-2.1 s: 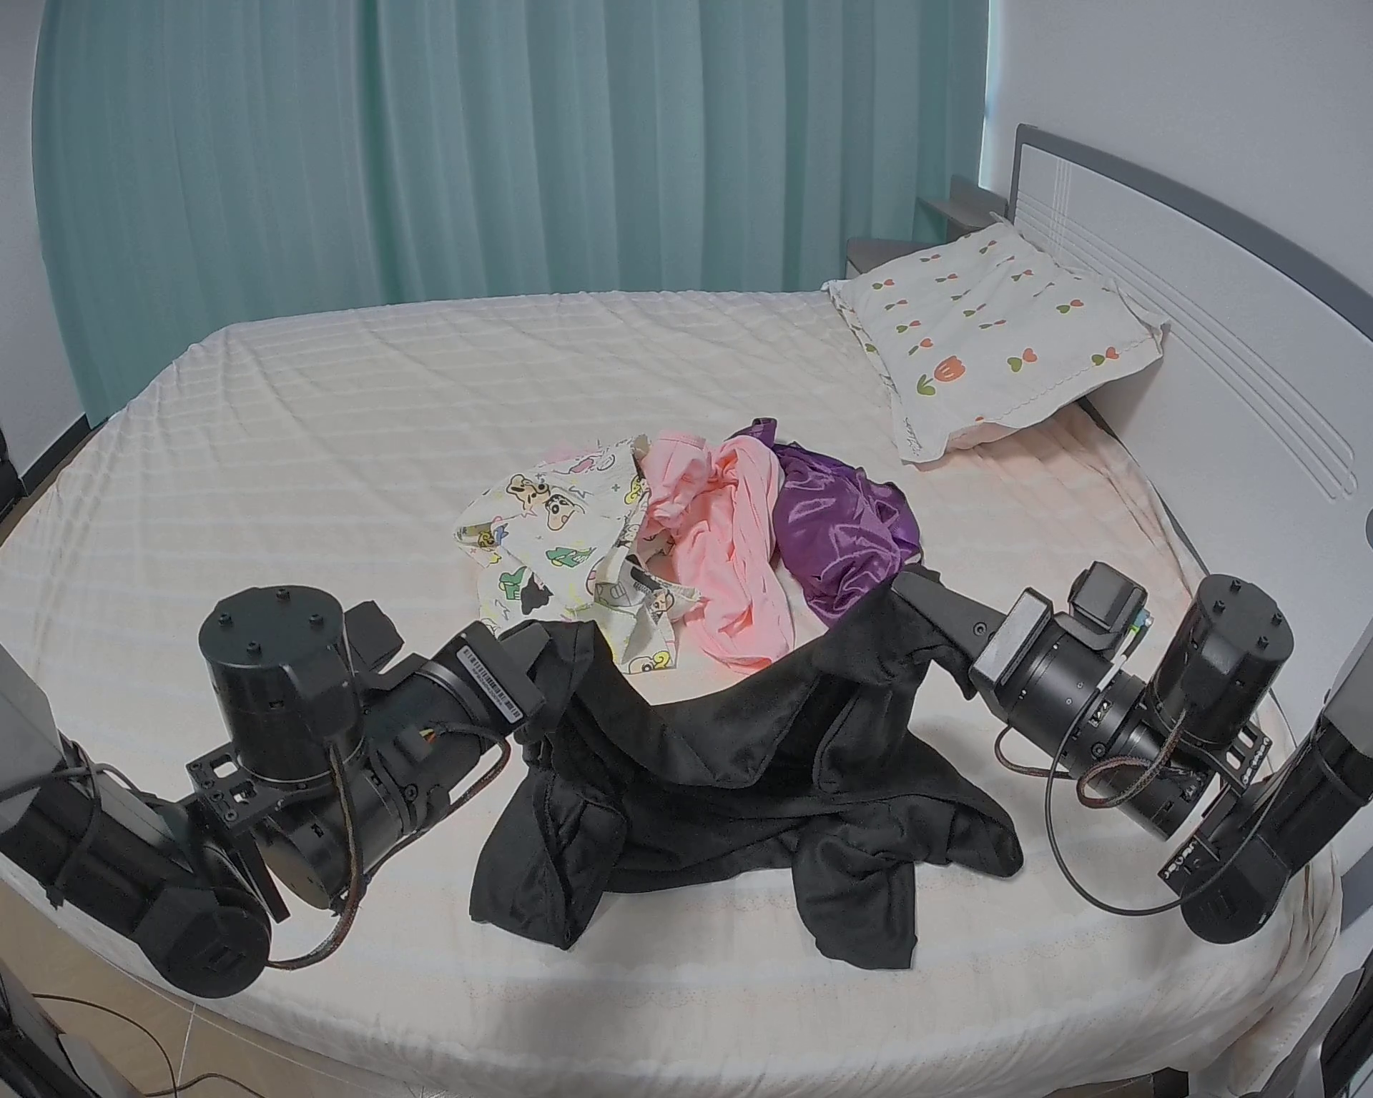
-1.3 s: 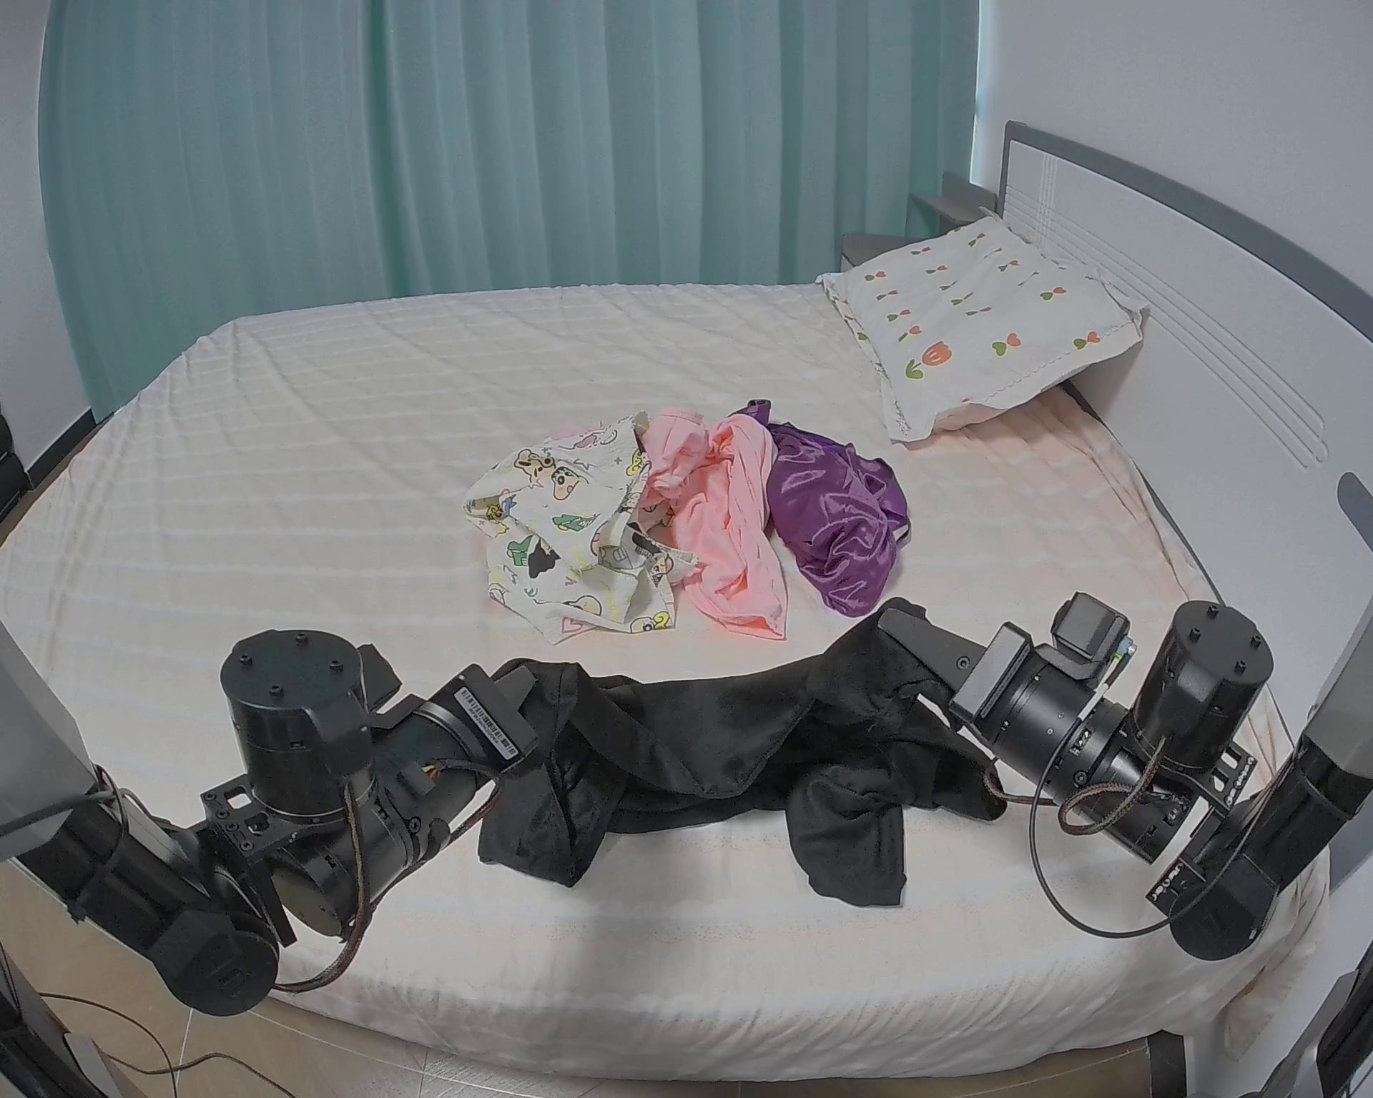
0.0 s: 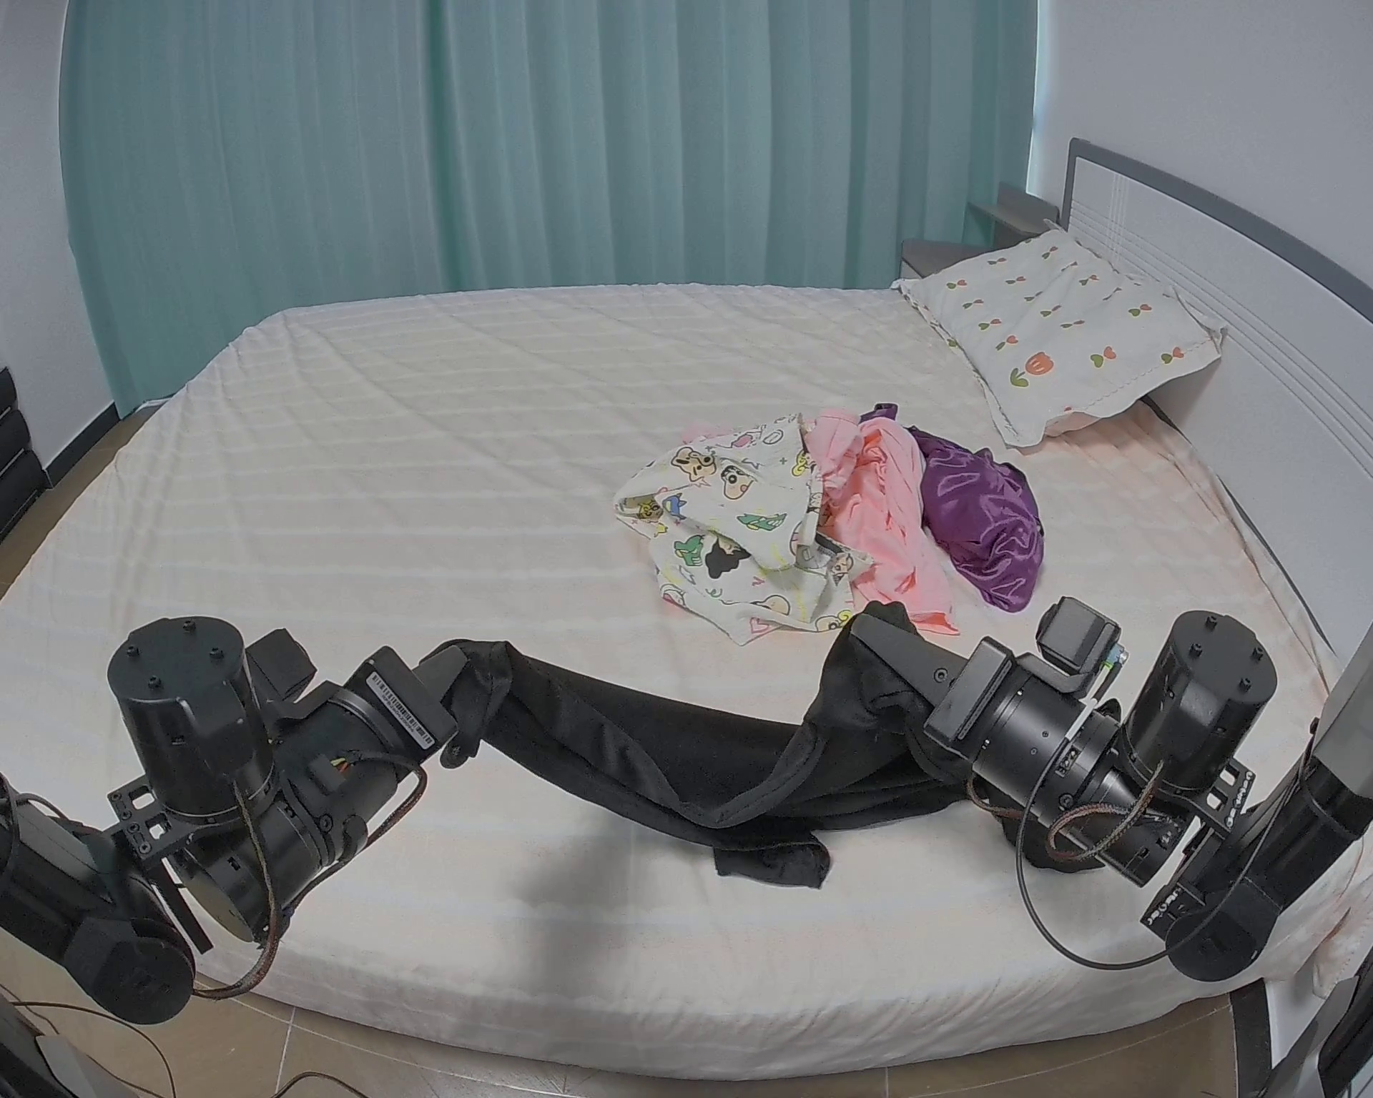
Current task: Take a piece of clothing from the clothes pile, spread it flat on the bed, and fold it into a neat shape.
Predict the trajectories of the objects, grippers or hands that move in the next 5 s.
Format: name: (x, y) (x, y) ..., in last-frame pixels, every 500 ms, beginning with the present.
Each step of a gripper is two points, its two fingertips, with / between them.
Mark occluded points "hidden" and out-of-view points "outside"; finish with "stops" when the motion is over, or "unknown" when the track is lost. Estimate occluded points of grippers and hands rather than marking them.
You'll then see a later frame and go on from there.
black T-shirt: (747, 757) (741, 773) (740, 795) (736, 800) (738, 802) (753, 756) (786, 629) (819, 502) (779, 553) (746, 643) (749, 722)
robot's left gripper: (455, 662)/(460, 658) (449, 654)/(454, 649) (441, 655)/(446, 650) (431, 641)/(437, 636) (434, 640)/(438, 635) (434, 640)/(439, 635) (399, 594)/(404, 589) (333, 437)/(337, 430) (365, 417)/(370, 410) (459, 436)/(464, 431) (507, 480)/(512, 476)
robot's right gripper: (867, 616)/(871, 619) (858, 623)/(862, 626) (858, 619)/(862, 623) (864, 607)/(868, 611) (877, 604)/(881, 608) (887, 617)/(890, 620) (1006, 482)/(1005, 487) (1239, 28)/(1238, 38) (1081, 125)/(1084, 133) (996, 269)/(999, 275) (973, 342)/(976, 348)

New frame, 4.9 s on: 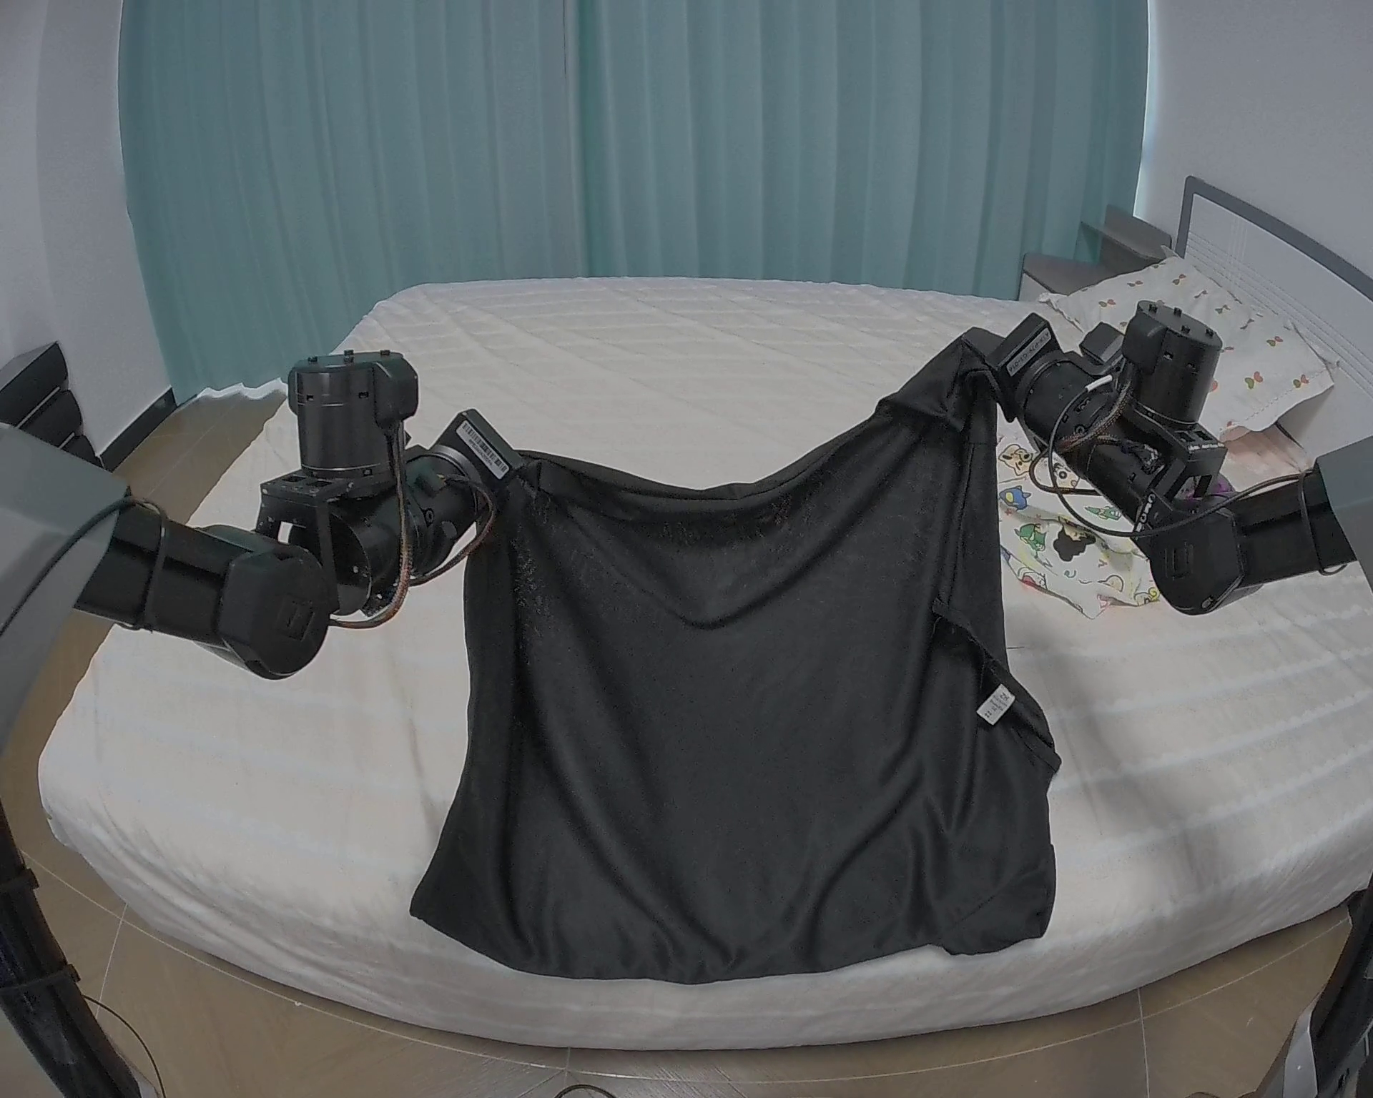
black T-shirt: (749, 708) (751, 777) (751, 815) (751, 825) (751, 826) (751, 826) (753, 824) (757, 821) (766, 815) (766, 815) (768, 778)
robot's left gripper: (500, 468)/(505, 463) (530, 535)/(535, 531) (485, 595)/(558, 530) (443, 567)/(510, 500) (443, 662)/(516, 593) (450, 716)/(518, 637) (451, 710)/(516, 628) (453, 718)/(518, 638) (454, 727)/(520, 648) (450, 730)/(513, 649) (430, 806)/(493, 725)
robot's right gripper: (975, 330)/(979, 336) (948, 405)/(960, 422) (948, 464)/(1005, 521) (984, 510)/(1041, 561) (972, 586)/(1032, 632) (886, 658)/(966, 672) (915, 676)/(927, 677) (1006, 622)/(1011, 624) (1067, 615)/(1078, 623) (1055, 593)/(1104, 642) (1074, 634)/(1120, 695)

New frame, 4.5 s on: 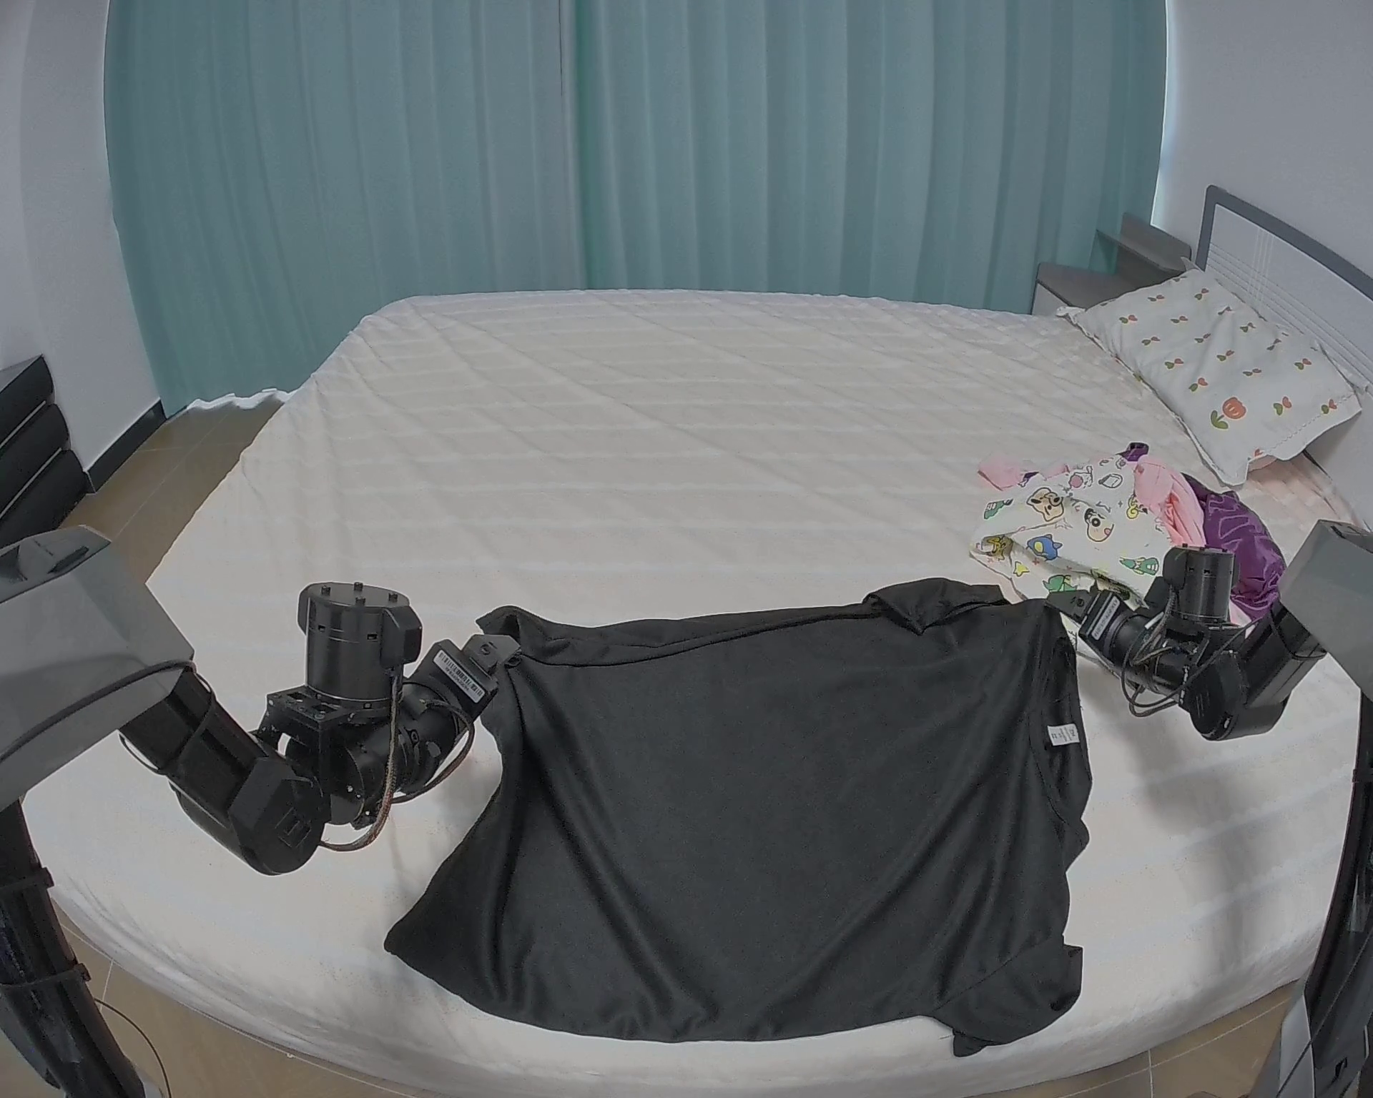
black T-shirt: (766, 815) (768, 778) (771, 741) (773, 718) (776, 717) (778, 717) (785, 730) (789, 745) (789, 748) (792, 787) (796, 859)
robot's left gripper: (450, 730)/(513, 649) (430, 806)/(493, 725) (415, 841)/(482, 768) (419, 853)/(488, 784) (441, 816)/(446, 810) (430, 819)/(434, 815) (413, 866)/(417, 863) (396, 929)/(477, 897) (409, 846)/(490, 784) (425, 821)/(503, 756) (457, 796)/(535, 729)
robot's right gripper: (1055, 593)/(1104, 642) (1074, 634)/(1120, 695) (1051, 705)/(1097, 761) (1029, 732)/(1078, 785) (992, 782)/(1047, 828) (1025, 830)/(1030, 834) (1069, 875)/(1074, 876) (1070, 829)/(1128, 853) (1069, 764)/(1126, 804) (1064, 767)/(1121, 808) (1045, 739)/(1097, 788)

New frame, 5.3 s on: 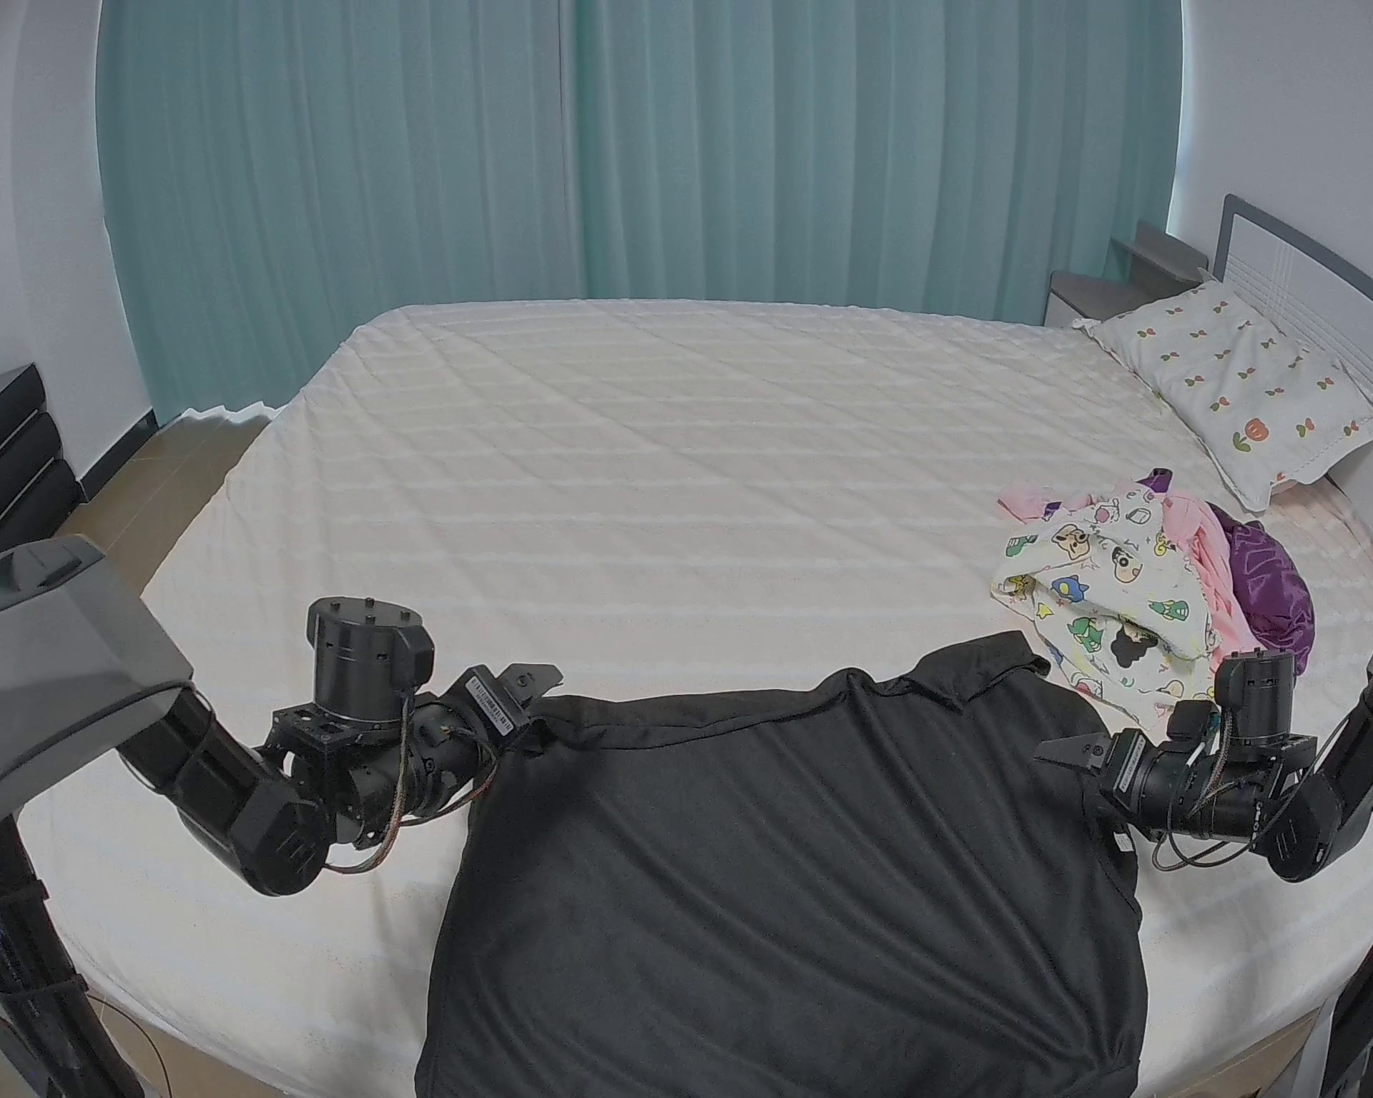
black T-shirt: (798, 899) (798, 899) (800, 890) (772, 875) (768, 872) stops
robot's left gripper: (481, 749)/(556, 680) (509, 737)/(578, 681) (512, 622)/(517, 618) (439, 616)/(443, 611) (393, 652)/(453, 591) (391, 686)/(442, 601) (399, 723)/(443, 630) (407, 730)/(452, 636) stops
robot's right gripper: (1042, 745)/(1094, 793) (1041, 747)/(1093, 794) (1041, 747)/(1093, 794) (1040, 745)/(1092, 793) (1045, 700)/(1089, 758) (945, 611)/(998, 677) (854, 618)/(917, 681) (848, 555)/(899, 625) (877, 504)/(924, 568) (886, 545)/(945, 596) (905, 572)/(965, 626)

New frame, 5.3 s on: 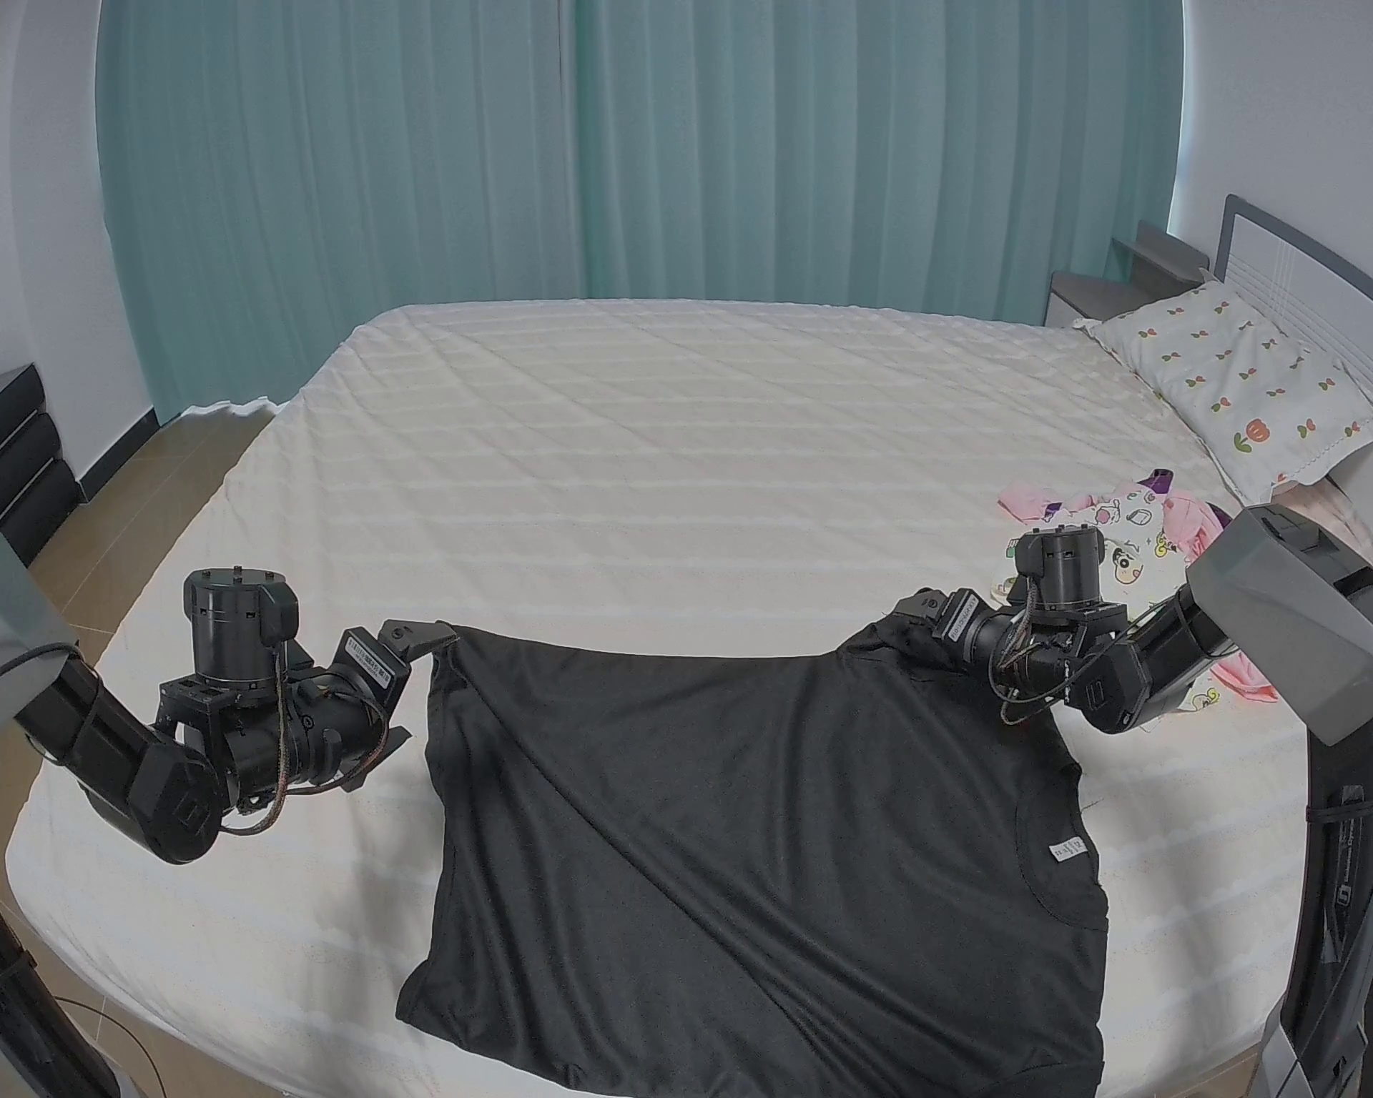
robot's right gripper: (904, 601)/(964, 655) (899, 629)/(960, 683) (918, 492)/(955, 567) (933, 521)/(968, 594) (923, 568)/(973, 636) (911, 600)/(966, 666) (887, 564)/(936, 633) (928, 474)/(962, 544) (930, 533)/(983, 585) (927, 565)/(983, 609) (977, 564)/(979, 566)

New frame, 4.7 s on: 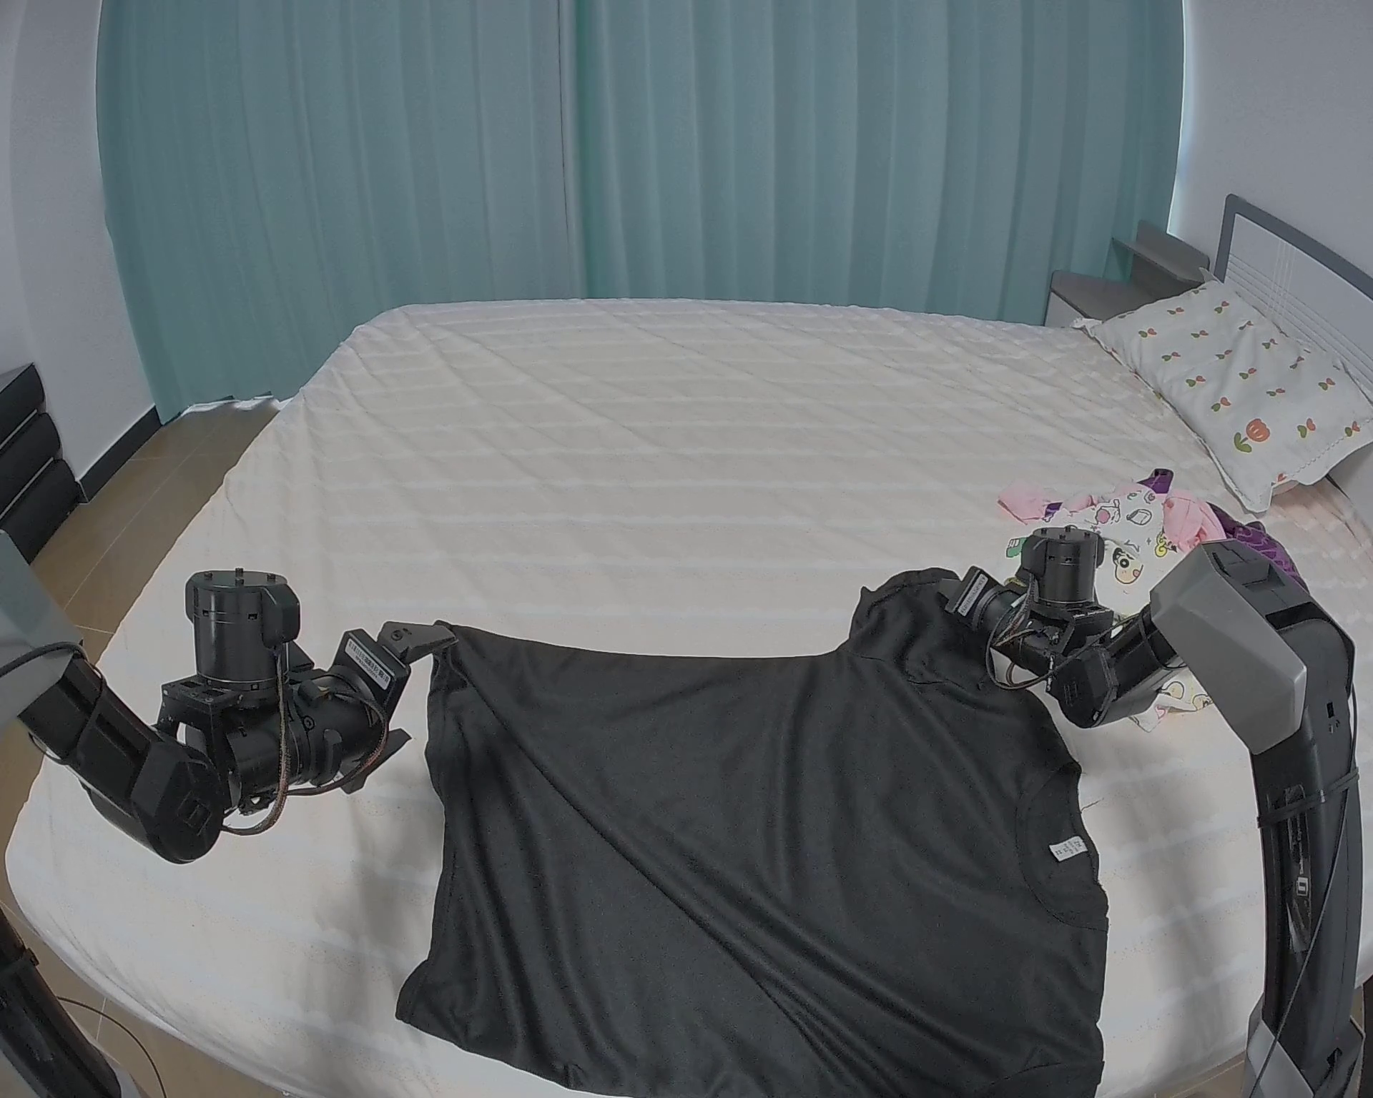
black T-shirt: (772, 860) (774, 857) (777, 853) (777, 853) (777, 853) (775, 847) (771, 845) (768, 850) (768, 851) (768, 798) (766, 751)
robot's left gripper: (407, 733)/(451, 639) (408, 733)/(452, 640) (402, 714)/(444, 621) (427, 636)/(482, 564) (435, 642)/(497, 584) (453, 614)/(456, 611) (416, 606)/(419, 603) (403, 640)/(460, 583) (369, 662)/(429, 597) (364, 820)/(428, 747) (390, 861)/(457, 792)
robot's right gripper: (949, 578)/(972, 596) (982, 552)/(985, 554) (989, 527)/(991, 530) (987, 533)/(990, 536) (982, 540)/(985, 543) (986, 532)/(989, 535) (988, 515)/(991, 518) (948, 527)/(995, 572) (976, 563)/(1032, 617) (1029, 702)/(1084, 762) (1037, 723)/(1085, 786)

